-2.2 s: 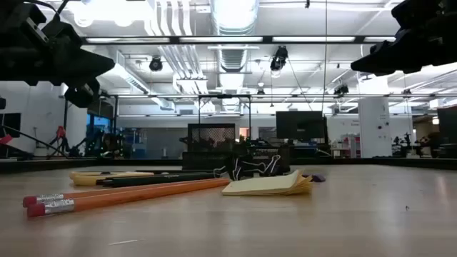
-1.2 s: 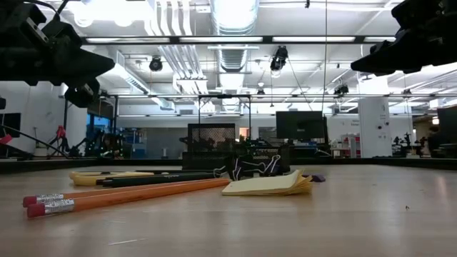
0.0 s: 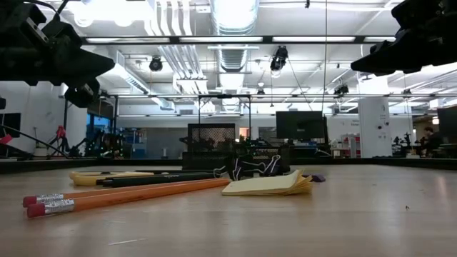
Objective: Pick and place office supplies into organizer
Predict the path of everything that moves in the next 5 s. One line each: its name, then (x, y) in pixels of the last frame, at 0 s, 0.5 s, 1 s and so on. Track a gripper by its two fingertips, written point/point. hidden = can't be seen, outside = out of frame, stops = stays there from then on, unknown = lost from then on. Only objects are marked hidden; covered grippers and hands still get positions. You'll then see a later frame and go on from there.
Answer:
robot's right gripper: (356, 65)/(350, 67) (356, 65)/(350, 67) (356, 65)/(350, 67) (356, 65)/(350, 67) (356, 65)/(350, 67) (356, 65)/(350, 67) (356, 65)/(350, 67) (356, 65)/(350, 67) (356, 65)/(350, 67) (357, 63)/(351, 68) (314, 37)/(312, 51)

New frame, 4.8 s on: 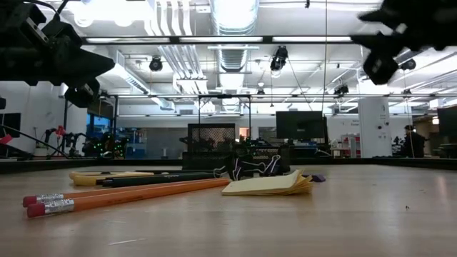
robot's right gripper: (353, 18)/(346, 33) (280, 63)/(283, 80) (272, 111)/(281, 126) (280, 114)/(289, 123) (280, 142)/(289, 149) (273, 146)/(288, 156) (270, 156)/(286, 165) (269, 155)/(285, 164) (269, 159)/(285, 168) (269, 160)/(281, 167) (268, 163)/(275, 168)

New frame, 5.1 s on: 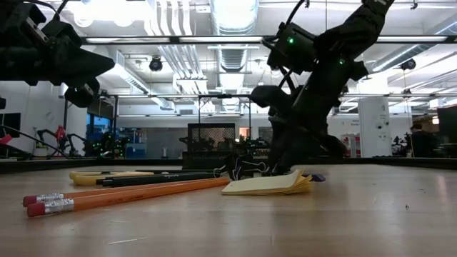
black binder clip: (272, 171) (259, 154) (212, 139) (191, 140) (195, 143) (200, 153) (199, 163) stops
robot's right gripper: (269, 169)/(276, 173) (250, 153)/(250, 153) (211, 123)/(211, 123) (187, 134)/(187, 134) (202, 142)/(202, 142) (198, 129)/(206, 130) (297, 157)/(296, 151) (306, 162)/(311, 161) (303, 185)/(306, 181) (306, 189)/(308, 186) (296, 180)/(297, 179)

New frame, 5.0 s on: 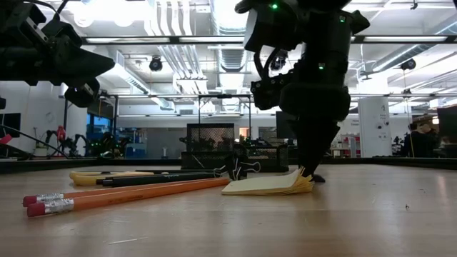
purple binder clip: (313, 178) (278, 166) (243, 153) (215, 143) hidden hidden hidden hidden hidden hidden hidden
black binder clip: (243, 168) (243, 168) (243, 168) (243, 168) (244, 168) (245, 167) (239, 155) (214, 115) (213, 130) (213, 145) (213, 160)
robot's left gripper: (112, 71)/(112, 71) (112, 71)/(112, 71) (112, 72)/(112, 71) (112, 72)/(112, 71) (112, 72)/(112, 72) (113, 74)/(112, 73) (113, 75)/(112, 74) (113, 75)/(113, 74) (113, 76)/(113, 75) (119, 71)/(119, 70) outside
robot's right gripper: (296, 180)/(297, 179) (221, 113)/(222, 113) (205, 147)/(206, 147) (216, 142)/(221, 140) (242, 152)/(236, 149) (247, 172)/(240, 168) (243, 170)/(242, 169) (219, 123)/(219, 123) (210, 131)/(215, 131) (242, 127)/(240, 130) (242, 125)/(242, 127)

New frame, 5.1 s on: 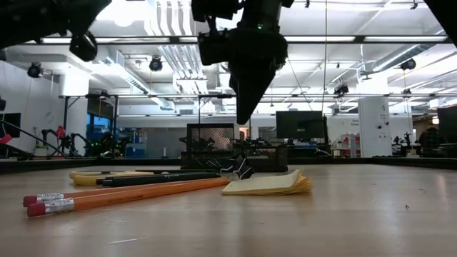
black binder clip: (240, 169) (240, 169) (240, 169) (239, 161) (227, 150) (218, 146) (218, 163) stops
black pen: (175, 172) (175, 172) (175, 172) (175, 172) (175, 172) (175, 172) (175, 172) (172, 170) (165, 165) (170, 170) (170, 171)
robot's left gripper: (118, 7)/(118, 6) (117, 18)/(116, 17) (133, 55)/(132, 54) (137, 90)/(137, 89) (152, 105)/(152, 105) (160, 135)/(157, 133) (154, 165)/(148, 165) (147, 183)/(147, 183) (165, 100)/(165, 100) (164, 98)/(164, 98) (174, 120)/(174, 120)
robot's right gripper: (242, 124)/(241, 125) (243, 150)/(235, 149) (247, 178)/(240, 175) (247, 165)/(247, 164) (219, 134)/(220, 134) (214, 131)/(219, 132) (240, 100)/(244, 101) (242, 101)/(245, 103) (257, 58)/(263, 58) (267, 66)/(273, 66) (280, 93)/(285, 90)

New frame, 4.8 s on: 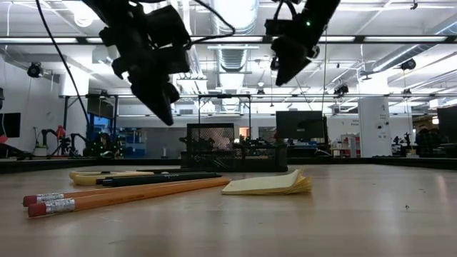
black pen: (170, 171) (170, 171) (170, 171) (170, 171) (171, 171) (163, 171) (160, 171) (160, 171) (160, 171) (169, 153) (181, 132)
robot's left gripper: (171, 122)/(171, 122) (161, 137)/(159, 136) (164, 153)/(163, 152) (153, 173)/(153, 173) (148, 187)/(148, 187) (142, 121)/(141, 121) (142, 138)/(142, 138) (143, 157)/(141, 156) (141, 173)/(140, 173) (136, 182)/(136, 182) (141, 128)/(141, 128)
robot's right gripper: (277, 87)/(283, 85) (276, 91)/(281, 88) (276, 92)/(280, 89) (274, 92)/(279, 88) (274, 92)/(279, 88) (275, 93)/(280, 90) (276, 93)/(281, 90) (281, 103)/(286, 99) (281, 102)/(286, 98) (280, 102)/(285, 98) (277, 100)/(283, 96)

